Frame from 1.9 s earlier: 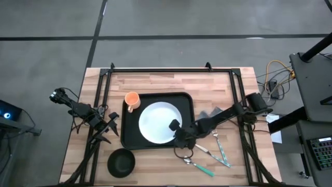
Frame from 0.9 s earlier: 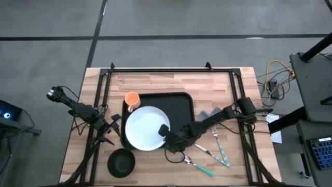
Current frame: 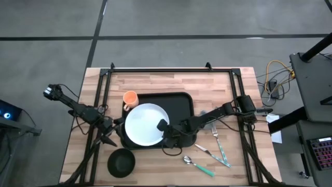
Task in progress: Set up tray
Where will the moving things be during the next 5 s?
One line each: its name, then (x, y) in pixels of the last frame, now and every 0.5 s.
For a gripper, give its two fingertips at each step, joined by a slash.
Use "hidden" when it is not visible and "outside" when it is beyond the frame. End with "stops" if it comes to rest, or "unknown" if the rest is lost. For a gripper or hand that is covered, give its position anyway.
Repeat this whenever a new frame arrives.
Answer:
robot's right gripper: (163, 137)/(163, 137) (162, 139)/(162, 138) (162, 138)/(162, 138) (159, 139)/(159, 139) (159, 139)/(159, 139) (160, 140)/(159, 138) (162, 139)/(160, 137) (162, 138)/(161, 137) (165, 140)/(163, 138) (173, 136)/(172, 134) (184, 123)/(183, 121)

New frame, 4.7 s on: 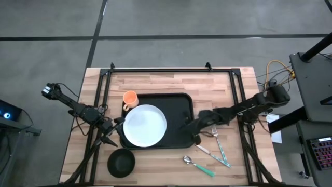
robot's left gripper: (125, 140)/(119, 146) (125, 140)/(120, 146) (127, 137)/(122, 144) (130, 130)/(126, 137) (132, 126)/(129, 134) (146, 133)/(143, 142) (155, 143)/(151, 151) (139, 147)/(137, 155) (128, 143)/(128, 151) (125, 143)/(125, 151) (121, 147)/(121, 150)
robot's right gripper: (177, 132)/(177, 130) (190, 120)/(189, 118) (202, 115)/(202, 112) (201, 116)/(201, 114) stops

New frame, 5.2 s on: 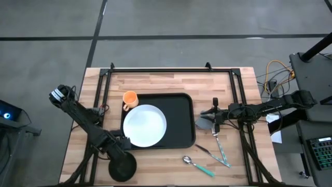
black bowl: (122, 167) (131, 155) (137, 143) (140, 132) (142, 130) (144, 128) stops
robot's left gripper: (123, 152)/(123, 152) (131, 145)/(131, 145) (136, 127)/(136, 127) (138, 117)/(138, 117) (140, 117)/(140, 117) (141, 113)/(141, 114) (141, 113)/(141, 113) (140, 114)/(140, 115) (140, 113)/(141, 116) (140, 112)/(141, 116) (142, 109)/(143, 113)

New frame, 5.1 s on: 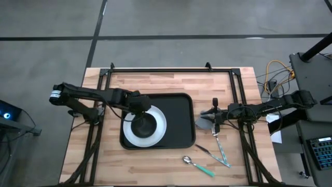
robot's left gripper: (144, 108)/(145, 112) (152, 123)/(150, 127) (134, 128)/(132, 132) (114, 156)/(109, 160) (104, 151)/(99, 154) (104, 147)/(99, 150) (107, 149)/(103, 152) stops

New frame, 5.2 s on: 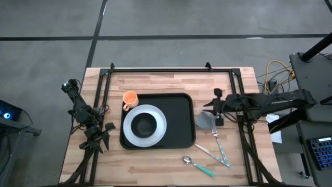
grey cloth napkin: (210, 119) (210, 119) (210, 119) (210, 119) (209, 119) (204, 106) (197, 90) (184, 87) (177, 96) (177, 106) (181, 115)
robot's right gripper: (203, 110)/(203, 107) (213, 112)/(214, 104) (212, 119)/(212, 111) (211, 121)/(211, 113) (211, 120)/(211, 115) (211, 116)/(211, 115) (207, 91)/(207, 91) (189, 88)/(189, 88) (178, 97)/(178, 96) (183, 109)/(183, 109) (185, 115)/(185, 115)

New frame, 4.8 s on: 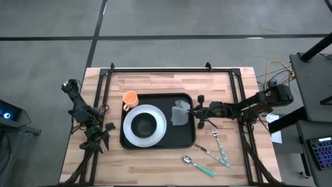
grey cloth napkin: (181, 113) (181, 118) (181, 120) (181, 121) (181, 122) (181, 122) (181, 122) (178, 120) (177, 120) (176, 122) (178, 119)
robot's right gripper: (186, 111)/(186, 111) (185, 119)/(185, 119) (187, 123)/(186, 121) (188, 123)/(186, 117) (183, 126)/(180, 118) (178, 128)/(175, 120) (177, 127)/(175, 122) (176, 124)/(176, 124) (168, 123)/(168, 123) (172, 126)/(172, 126) (180, 117)/(180, 117)

